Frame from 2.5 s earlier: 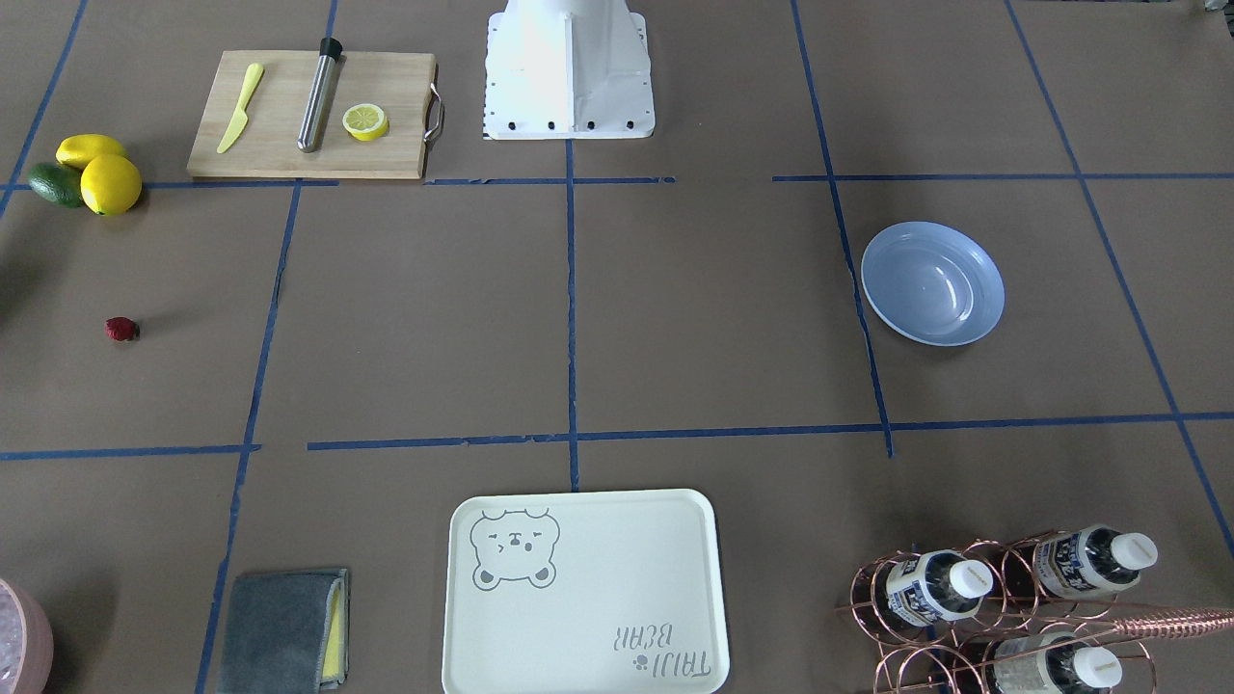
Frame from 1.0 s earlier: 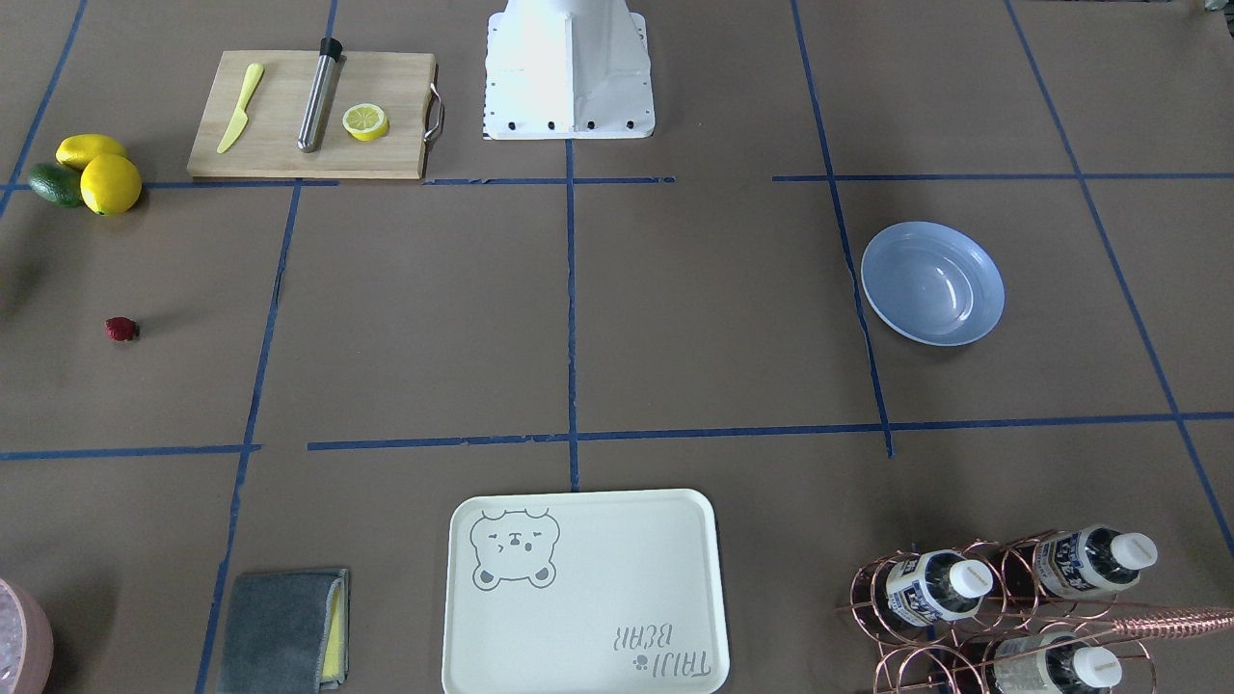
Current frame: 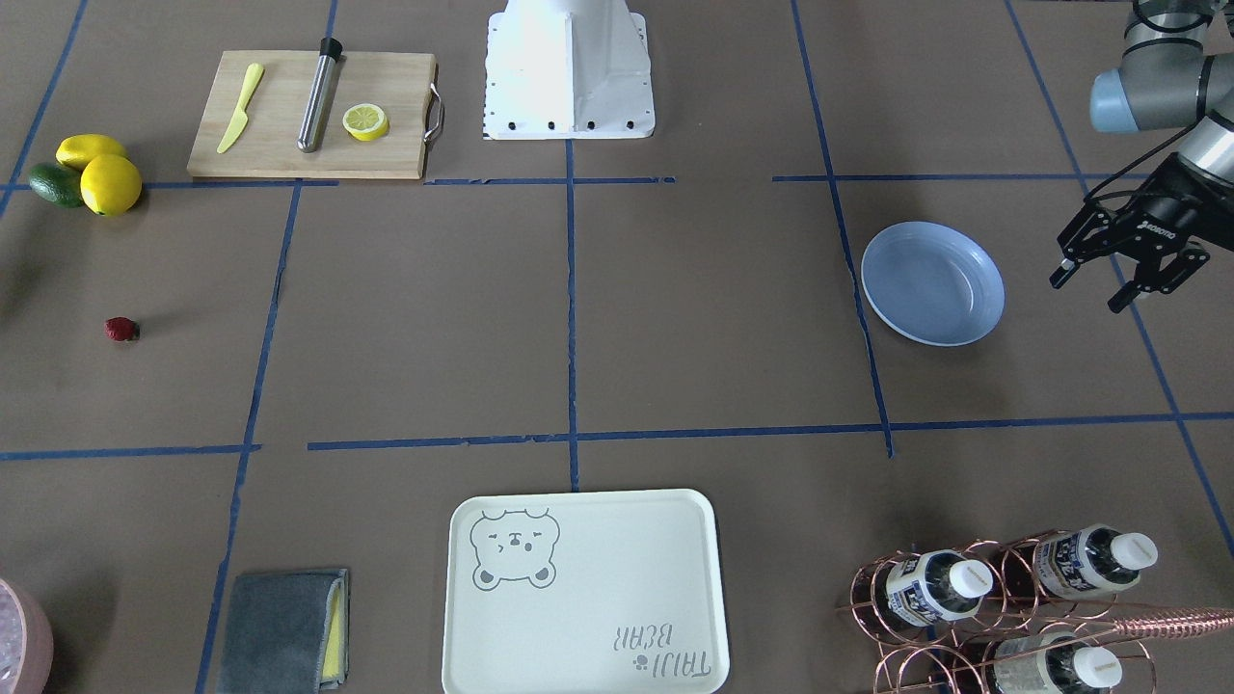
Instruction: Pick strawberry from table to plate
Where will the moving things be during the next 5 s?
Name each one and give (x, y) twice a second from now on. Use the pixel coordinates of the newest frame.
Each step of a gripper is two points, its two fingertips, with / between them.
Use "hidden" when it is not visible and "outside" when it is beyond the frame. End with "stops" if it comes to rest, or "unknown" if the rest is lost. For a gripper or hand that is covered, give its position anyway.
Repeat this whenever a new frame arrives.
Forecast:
blue plate: (931, 283) (927, 283) (923, 282) (872, 269) (792, 261) (688, 281) (585, 301) (575, 304) stops
robot's left gripper: (1117, 309)/(1057, 284) (1025, 308)/(989, 296) (990, 299)/(964, 288) (947, 274)/(944, 273) (855, 301)/(853, 300) (696, 326)/(694, 325) (653, 316)/(651, 315) (662, 317)/(637, 309) (745, 311)/(679, 287) (1070, 315)/(985, 291) outside/(1232, 277)

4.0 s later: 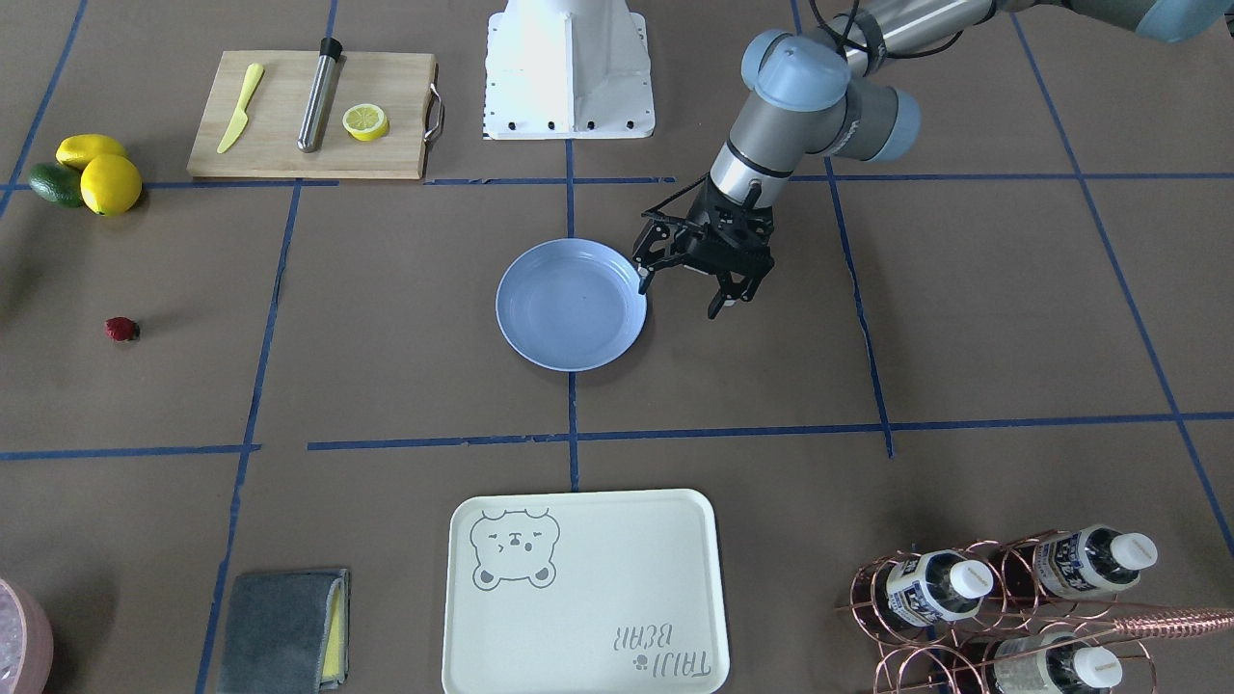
red strawberry: (121, 330) (121, 330) (121, 330) (121, 330) (121, 330) (121, 330) (121, 330) (173, 331) (316, 333) (456, 334) (537, 316)
robot's left gripper: (761, 310)/(693, 286) (1100, 316)/(1015, 292) outside outside stops
robot's right gripper: outside outside outside outside (81, 292)/(6, 314) (128, 318)/(59, 336) (150, 329)/(96, 342) (155, 336)/(130, 343) (299, 359)/(275, 366) (502, 337)/(477, 340) (575, 323)/(551, 325)

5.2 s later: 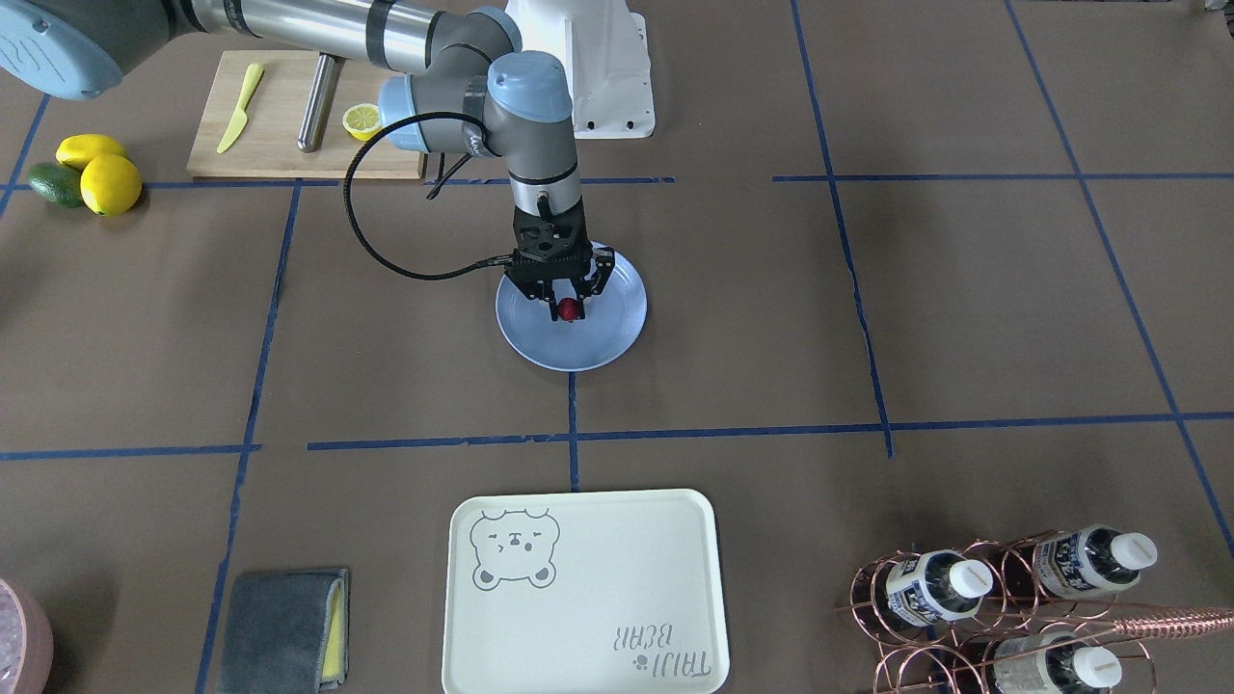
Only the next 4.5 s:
robot's right gripper: (581, 319)/(558, 320) (586, 312)/(562, 314) (589, 323)/(527, 326) (434, 375)/(354, 384) (86, 384)/outside outside outside outside stops

